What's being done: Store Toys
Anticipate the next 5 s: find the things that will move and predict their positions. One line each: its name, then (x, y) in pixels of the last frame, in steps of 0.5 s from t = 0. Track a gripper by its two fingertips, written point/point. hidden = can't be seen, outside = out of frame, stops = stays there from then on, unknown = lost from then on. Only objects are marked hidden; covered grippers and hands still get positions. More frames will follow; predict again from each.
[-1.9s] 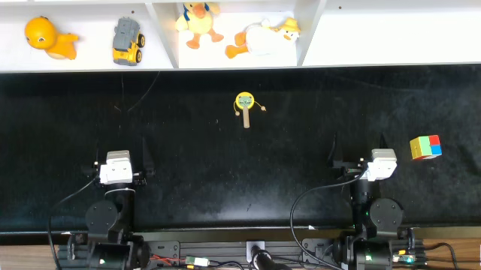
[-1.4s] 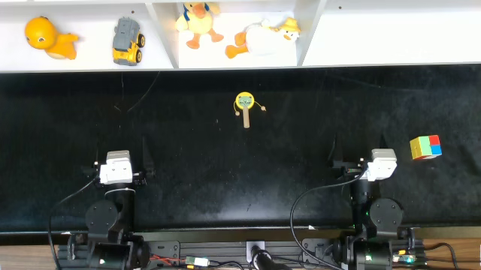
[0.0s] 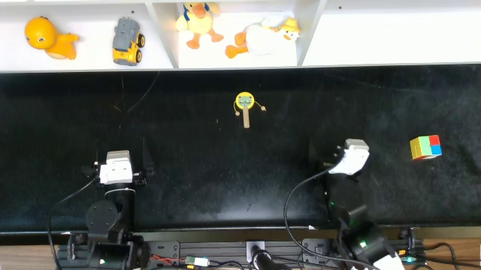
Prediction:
yellow rattle drum toy: (247, 107) (247, 107) (247, 107) (247, 107) (247, 107) (247, 107) (247, 107) (247, 107) (247, 107) (249, 108) (257, 111)
robot's right gripper: (308, 137)/(345, 140) (285, 123)/(324, 129) (261, 122)/(298, 126) (245, 121)/(280, 124) (238, 126)/(272, 128) (233, 124)/(267, 125) (237, 127)/(271, 126) (238, 127)/(271, 126) (248, 128)/(260, 127) (252, 128)/(255, 128) (261, 135)/(264, 135)

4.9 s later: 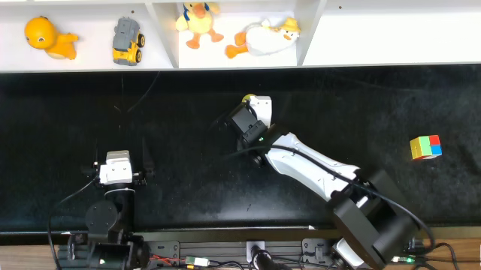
yellow rattle drum toy: (251, 110) (283, 117) (313, 118) (341, 108) (369, 97) (359, 66) (349, 35) (345, 33) (341, 31) (337, 30) (334, 31)
robot's right gripper: (257, 132)/(260, 132) (276, 137)/(279, 137) (324, 155)/(327, 156) (357, 152)/(360, 153) (364, 123)/(368, 124) (363, 93)/(367, 93) (351, 61)/(355, 61) (346, 51)/(349, 51) (343, 51)/(346, 51) (342, 52)/(345, 52) (338, 54)/(341, 54)

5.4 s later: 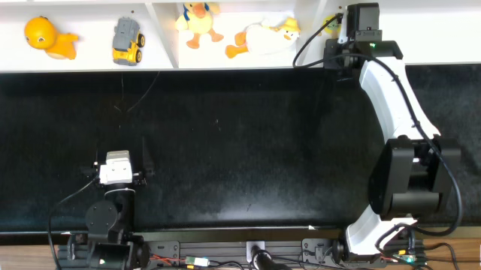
robot's right gripper: (337, 54)/(342, 54) (321, 55)/(358, 55) (318, 68)/(355, 67) (328, 86)/(367, 88) (350, 124)/(391, 133) (351, 125)/(392, 134) (350, 130)/(392, 134) (389, 145)/(432, 153) (402, 157)/(446, 161) (425, 172)/(468, 175) (428, 157)/(469, 155)

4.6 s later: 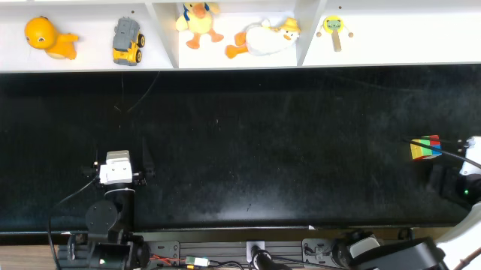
multicolored puzzle cube: (425, 147) (425, 147) (425, 147) (425, 147) (426, 147) (426, 147) (431, 142) (439, 134) (446, 125) (452, 106) (458, 84)
robot's right gripper: (428, 171)/(471, 173) (428, 152)/(470, 149) (413, 148)/(451, 143) (414, 152)/(451, 147) (414, 156)/(450, 152) (420, 155)/(448, 153) (424, 155)/(443, 153) (426, 153)/(445, 151) (439, 134)/(462, 132) (431, 112)/(453, 110) (450, 90)/(473, 88)

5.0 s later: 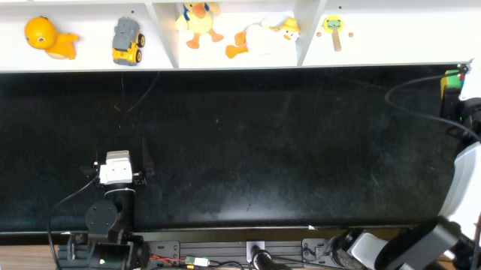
multicolored puzzle cube: (458, 84) (439, 59) (428, 48) (420, 42) (417, 38) (416, 37) (414, 36) stops
robot's right gripper: (450, 90)/(473, 88) (434, 64)/(456, 61) (424, 52)/(446, 49) (416, 44)/(436, 42) (414, 41)/(434, 40) (413, 40)/(433, 38) (406, 41)/(437, 40) (396, 39)/(436, 36) (393, 55)/(435, 55) (394, 74)/(440, 75) (387, 85)/(434, 88)

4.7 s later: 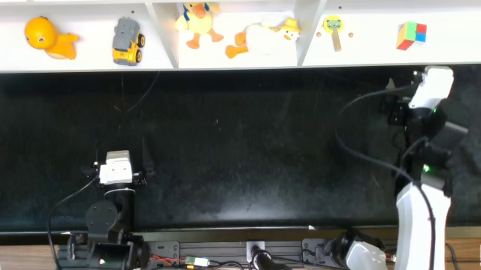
robot's right gripper: (393, 84)/(439, 86) (380, 80)/(427, 82) (375, 72)/(421, 78) (360, 95)/(403, 103) (357, 116)/(398, 126) (348, 128)/(390, 134) (350, 137)/(391, 144) (359, 132)/(403, 141) (354, 131)/(397, 139) (347, 132)/(391, 137) (347, 132)/(391, 137)

